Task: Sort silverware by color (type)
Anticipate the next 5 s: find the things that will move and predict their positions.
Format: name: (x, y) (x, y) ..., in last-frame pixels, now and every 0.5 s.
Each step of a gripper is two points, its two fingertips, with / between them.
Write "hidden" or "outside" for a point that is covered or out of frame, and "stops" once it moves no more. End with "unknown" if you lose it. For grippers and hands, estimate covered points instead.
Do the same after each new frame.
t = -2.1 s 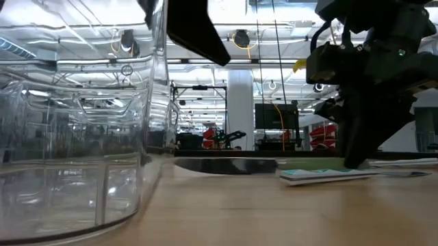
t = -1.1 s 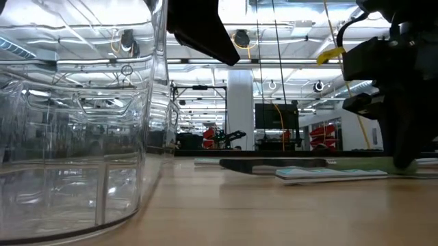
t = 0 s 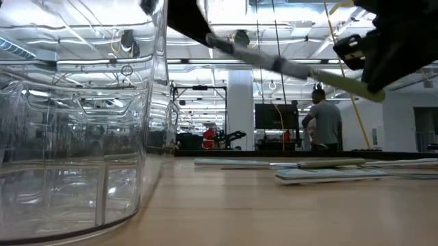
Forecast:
green-handled knife: (296, 69) (267, 32) (249, 49) (247, 70) (271, 123) (286, 165) (289, 166) (293, 166) (286, 163) (302, 165) (316, 166)
robot's left gripper: (217, 46)/(218, 45) (160, 39)/(160, 39) (126, 2)/outside outside (231, 29)/(238, 24) (241, 94)/(247, 97) (241, 91)/(247, 92) (247, 89)/(254, 90) (253, 88)/(259, 90) (252, 103)/(257, 107) (255, 119)/(261, 122)
robot's right gripper: (368, 88)/(366, 89) (333, 59)/(332, 59) (313, 61)/(312, 62) (300, 54)/(299, 54) (328, 107)/(328, 107) (336, 147)/(336, 147) (332, 162)/(323, 159) (350, 154)/(337, 152) (357, 174)/(349, 172) (364, 176)/(363, 176) (373, 177)/(372, 177)

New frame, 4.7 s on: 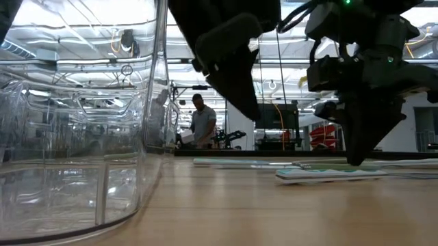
green-handled knife: (313, 167) (318, 165) (307, 165) (305, 165) (293, 163) (293, 163) (293, 163) (293, 163) (293, 163) (291, 161) (285, 154)
robot's left gripper: (253, 116)/(258, 120) (255, 119)/(260, 123) (256, 118)/(263, 121) (258, 118)/(264, 121) (258, 117)/(264, 120) (259, 123)/(264, 128) (259, 141)/(263, 149) (260, 150)/(264, 159) (256, 160)/(259, 166) (257, 168)/(257, 169) (252, 156)/(252, 157)
robot's right gripper: (373, 178)/(373, 178) (365, 161)/(364, 161) (366, 154)/(351, 148) (374, 172)/(363, 168) (370, 170)/(367, 170) (370, 170)/(368, 170) (370, 170)/(369, 169) (370, 170)/(368, 169) (370, 170)/(368, 169) (370, 170)/(368, 169) (364, 162)/(356, 159)

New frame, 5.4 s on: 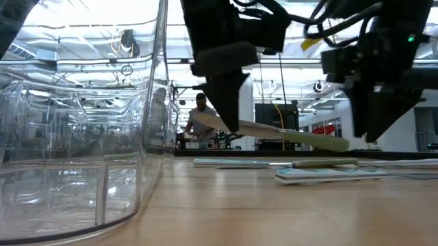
green-handled knife: (271, 133) (253, 67) (243, 24) (240, 14) (245, 14) (251, 14) (257, 14) (274, 36) (289, 64) (296, 77) (300, 70)
robot's left gripper: (234, 132)/(234, 132) (206, 87)/(206, 87) (210, 27)/(210, 27) (210, 26)/(210, 26) (210, 26)/(210, 26) (218, 28)/(218, 28) (220, 27)/(221, 26) (206, 9)/(214, 7) outside outside outside
robot's right gripper: (368, 138)/(358, 134) (392, 114)/(383, 111) (344, 40)/(336, 41) (341, 13)/(325, 18) (338, 14)/(324, 19) (325, 6)/(316, 10) (318, 11)/(316, 12) (327, 28)/(326, 29) (328, 45)/(327, 46) (334, 57)/(334, 58) (332, 41)/(332, 42)

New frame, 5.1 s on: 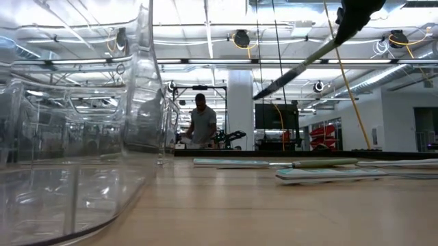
green-handled knife: (300, 68) (315, 82) (295, 58) (276, 34) (256, 10) (190, 16) (181, 49) (202, 36) (207, 46) (191, 38) (174, 31)
robot's left gripper: outside outside outside outside outside outside outside outside outside (265, 6)/(270, 6) outside
robot's right gripper: (336, 41)/(335, 42) (353, 48)/(352, 49) (350, 46)/(350, 47) (349, 35)/(348, 36) (305, 4)/(304, 6) (224, 12)/(224, 14) (222, 38)/(222, 39) (244, 27)/(244, 28) (249, 31)/(249, 33) (261, 19)/(260, 21) (254, 17)/(253, 19)

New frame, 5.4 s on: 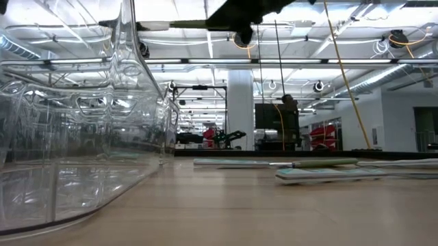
green-handled knife: (161, 25) (149, 71) (141, 100) (140, 106) (138, 112) (136, 122) (134, 136) (131, 149) (130, 154) stops
robot's right gripper: (212, 24)/(212, 26) (194, 68)/(195, 69) (177, 91)/(178, 92) (176, 94)/(178, 95) (171, 89)/(172, 90) (164, 90)/(166, 92) (163, 56)/(167, 65) (302, 24)/(289, 36) (332, 90)/(318, 91) (329, 145)/(320, 140) (338, 165)/(327, 161)

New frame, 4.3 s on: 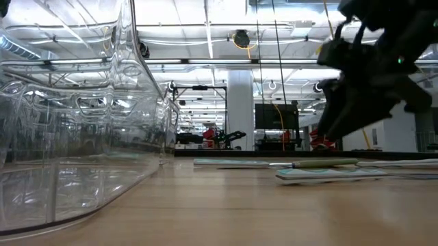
green-handled knife: (290, 165) (291, 165) (291, 165) (295, 166) (307, 166) (312, 156) (294, 128) (277, 101) (243, 44) (203, 0) (179, 0)
knife with teal-and-white patterned handle: (264, 163) (265, 163) (266, 163) (268, 163) (270, 164) stops
robot's left gripper: outside outside outside outside outside (114, 2)/outside outside (123, 5)/outside outside (97, 9)/(96, 7) (77, 11)/(74, 8)
robot's right gripper: (328, 133)/(319, 129) (329, 151)/(320, 147) (342, 177)/(336, 174) (351, 180)/(346, 179) (352, 165)/(347, 164) (364, 162)/(358, 162) (348, 143)/(341, 143) (336, 118)/(329, 119) (301, 68)/(294, 70) (234, 18)/(232, 20) (178, 4)/(178, 7)

